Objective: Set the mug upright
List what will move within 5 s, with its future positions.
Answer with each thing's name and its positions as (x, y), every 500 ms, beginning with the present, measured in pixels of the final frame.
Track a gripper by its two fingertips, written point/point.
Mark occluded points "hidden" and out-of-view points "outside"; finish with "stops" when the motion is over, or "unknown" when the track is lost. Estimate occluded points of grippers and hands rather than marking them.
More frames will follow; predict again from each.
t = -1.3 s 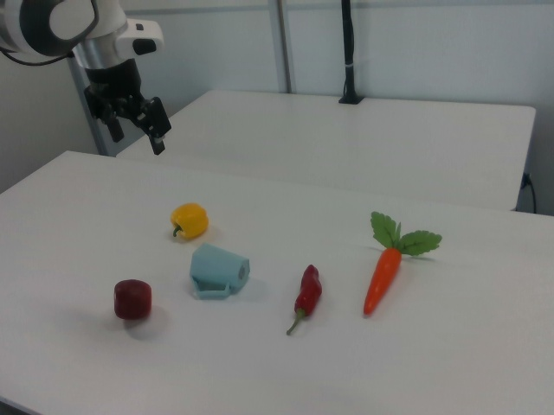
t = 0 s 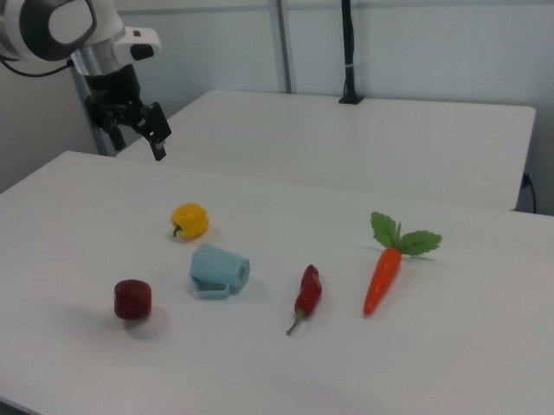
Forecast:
light blue mug: (219, 271) (219, 271) (219, 271) (219, 271) (222, 272) (228, 275) (234, 277) (226, 272) (194, 254) (162, 235) (140, 225)
gripper: (161, 158)/(124, 149) (162, 171)/(132, 170) (172, 201)/(150, 211) (199, 222)/(183, 236) (221, 236)/(204, 250) (225, 243)/(208, 259) (245, 260)/(230, 278) (244, 267)/(240, 272) (216, 256)/(214, 257) (174, 224)/(172, 224) (158, 230)/(155, 230)

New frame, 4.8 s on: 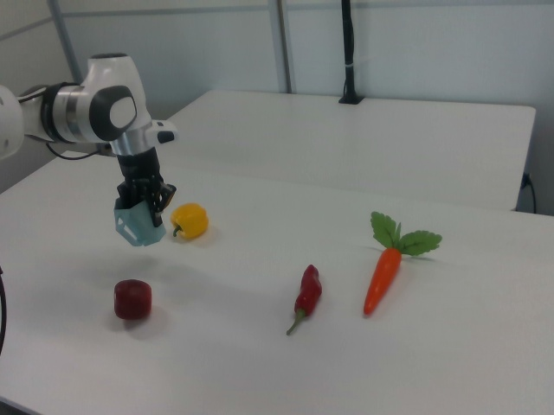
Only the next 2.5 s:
light blue mug: (139, 222) (141, 232) (142, 240) stops
gripper: (159, 225)/(157, 225) (158, 244)/(156, 244) (166, 247)/(148, 245) (161, 204)/(125, 199) (121, 152)/(86, 142) (144, 149)/(105, 139)

